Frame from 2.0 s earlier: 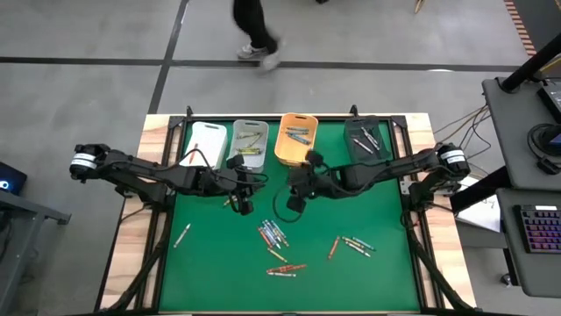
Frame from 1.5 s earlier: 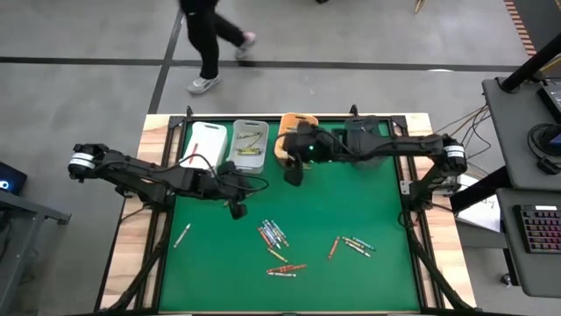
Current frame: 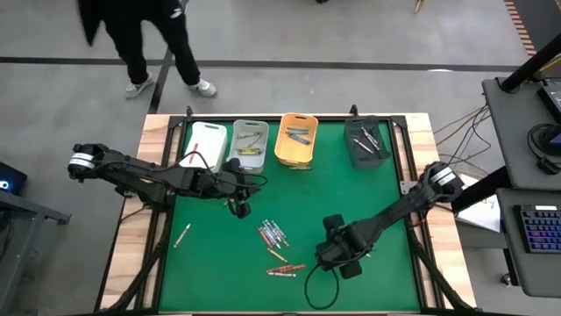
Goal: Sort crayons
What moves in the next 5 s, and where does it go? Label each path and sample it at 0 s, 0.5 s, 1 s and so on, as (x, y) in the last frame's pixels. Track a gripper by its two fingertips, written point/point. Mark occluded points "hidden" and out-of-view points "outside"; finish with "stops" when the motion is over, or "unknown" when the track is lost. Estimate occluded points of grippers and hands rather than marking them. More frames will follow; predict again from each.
orange-red crayon: hidden hidden hidden hidden hidden (291, 204) (280, 196) (280, 196) (273, 188) hidden hidden
robot's left gripper: (260, 186)/(260, 188) (259, 186)/(260, 188) (260, 186)/(260, 187) (261, 185)/(261, 187) (269, 192)/(269, 194) (269, 195)/(267, 201) (284, 195)/(282, 208) (283, 194)/(283, 199) (276, 187)/(276, 187) (225, 146)/(226, 146) (204, 144)/(204, 144)
robot's right gripper: (337, 252)/(334, 244) (336, 251)/(332, 243) (329, 251)/(325, 244) (326, 247)/(325, 246) (311, 234)/(311, 234) (291, 205)/(291, 204) (279, 196)/(279, 196) (279, 197)/(279, 196) (280, 186)/(282, 177) (284, 175)/(288, 167) (284, 177)/(288, 169)

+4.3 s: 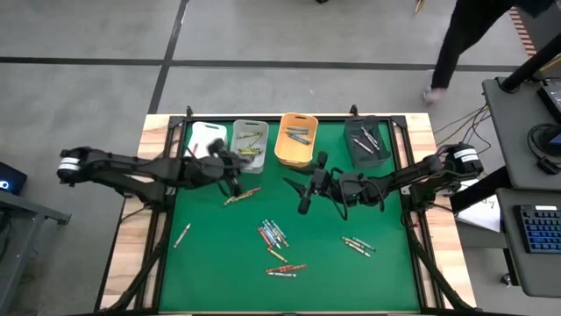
robot's left gripper: (249, 160)/(249, 161) (207, 141)/(207, 141) (203, 146)/(203, 147) (201, 147)/(204, 148) (221, 150)/(223, 152) (243, 155)/(244, 158) stops
robot's right gripper: (284, 176)/(287, 167) (284, 177)/(288, 168) (284, 177)/(288, 169) (284, 177)/(288, 169) (285, 200)/(286, 193) (334, 228)/(336, 223) (370, 246)/(372, 241) (373, 252)/(375, 247) (371, 249)/(373, 244) (371, 244)/(371, 241) (371, 239)/(371, 239)

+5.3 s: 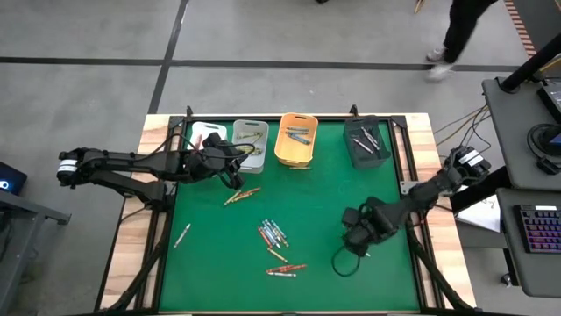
robot's left gripper: (245, 153)/(247, 155) (245, 152)/(247, 155) (245, 152)/(247, 155) (242, 155)/(243, 157) (241, 156)/(242, 158) (237, 169)/(239, 172) (231, 194)/(232, 197) (229, 202)/(231, 205) (226, 197)/(231, 206) stops
robot's right gripper: (359, 226)/(359, 226) (330, 185)/(330, 185) (307, 143)/(308, 143) (308, 138)/(308, 138) (305, 137)/(305, 135) (303, 142)/(304, 138) (297, 164)/(297, 159) (288, 184)/(288, 179) stops

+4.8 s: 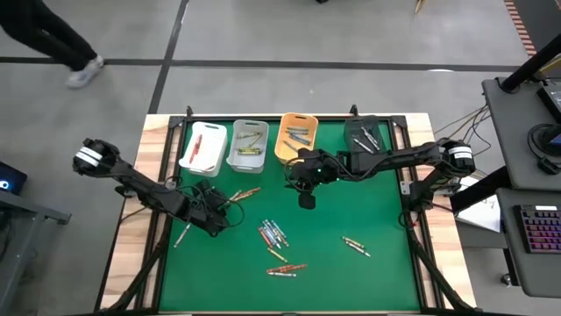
yellow-green crayon: (232, 197) (232, 197) (232, 197) (232, 198) hidden hidden hidden hidden hidden hidden (245, 143)
robot's left gripper: (225, 197)/(229, 205) (226, 199)/(228, 203) (226, 200)/(228, 203) (227, 201)/(227, 201) (226, 199)/(226, 199) (232, 187)/(232, 187) (233, 154)/(233, 154) (237, 136)/(238, 136) (238, 136)/(239, 138) (240, 144)/(242, 146) (235, 181)/(236, 183)

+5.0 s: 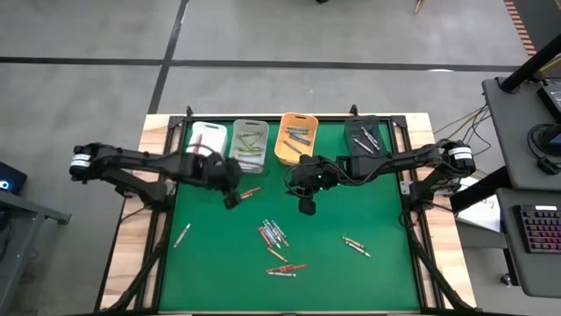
white crayon: (181, 235) (181, 235) (181, 235) (181, 235) hidden hidden (257, 206) (255, 204) (253, 202) hidden hidden
robot's left gripper: (235, 181)/(236, 183) (204, 214)/(206, 216) (185, 222)/(189, 225) (184, 224)/(190, 228) (189, 228)/(191, 230) (229, 215)/(229, 215) (261, 208)/(261, 208) (253, 202)/(253, 202) (255, 201)/(255, 202) (252, 197)/(254, 205) (252, 196)/(254, 206)
robot's right gripper: (286, 193)/(286, 188) (286, 192)/(286, 187) (285, 192)/(285, 187) (283, 191)/(283, 186) (283, 191)/(283, 186) (290, 196)/(289, 191) (263, 211)/(263, 206) (253, 208)/(253, 202) (251, 203)/(250, 202) (271, 181)/(271, 181) (347, 130)/(347, 129)

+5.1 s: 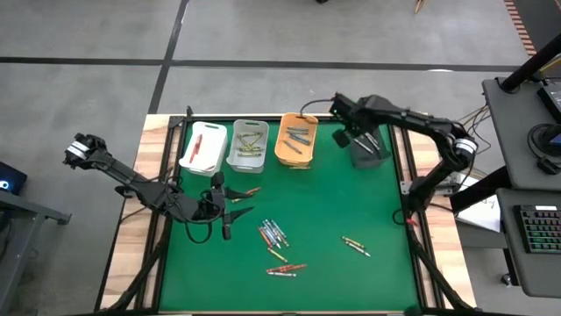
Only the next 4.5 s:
robot's left gripper: (253, 197)/(254, 206) (252, 197)/(254, 206) (252, 196)/(254, 205) (253, 188)/(256, 196) (248, 196)/(250, 201) (243, 198)/(246, 205) (242, 194)/(244, 202) (239, 194)/(242, 202) stops
robot's right gripper: (356, 129)/(356, 129) (362, 133)/(365, 131) (358, 130)/(361, 127) (334, 136)/(337, 133) (307, 160)/(309, 156) (293, 171)/(295, 168) (293, 178)/(294, 175) stops

